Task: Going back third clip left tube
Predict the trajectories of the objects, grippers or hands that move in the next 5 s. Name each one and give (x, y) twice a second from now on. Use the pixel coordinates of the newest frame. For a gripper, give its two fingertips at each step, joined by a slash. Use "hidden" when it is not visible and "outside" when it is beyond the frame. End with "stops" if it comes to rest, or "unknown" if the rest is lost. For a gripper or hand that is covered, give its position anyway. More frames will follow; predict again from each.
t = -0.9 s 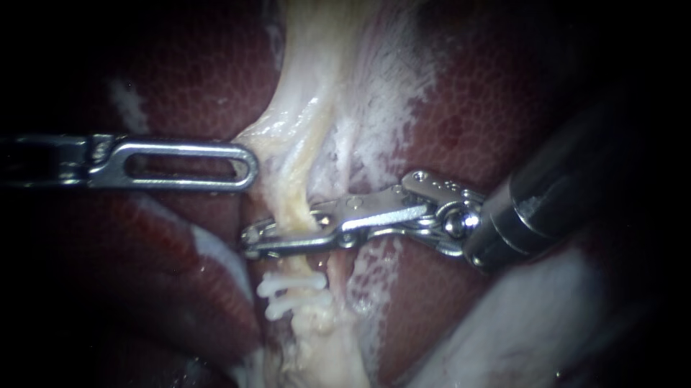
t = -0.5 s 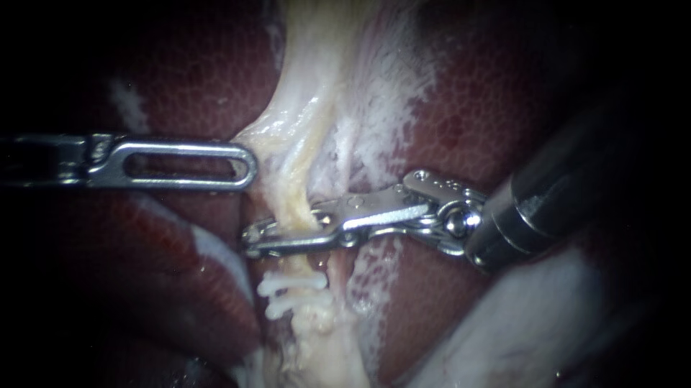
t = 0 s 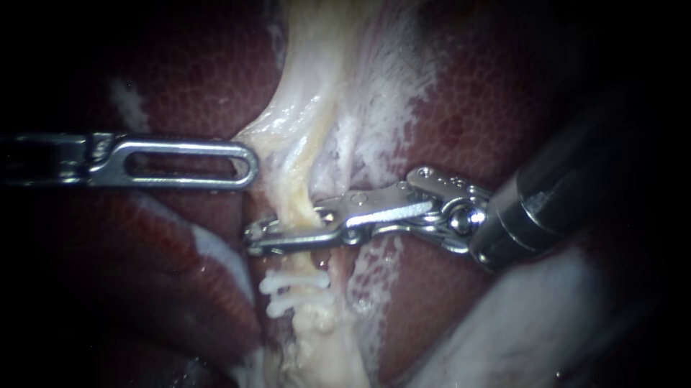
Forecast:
right gripper: (247, 231)/(248, 249) (248, 237)/(259, 287) (259, 222)/(272, 283) (269, 212)/(284, 281) (266, 217)/(281, 286) (242, 231)/(262, 299) (247, 227)/(267, 296) (277, 208)/(294, 279) (337, 197)/(354, 266) (385, 188)/(398, 262) (405, 183)/(418, 257)

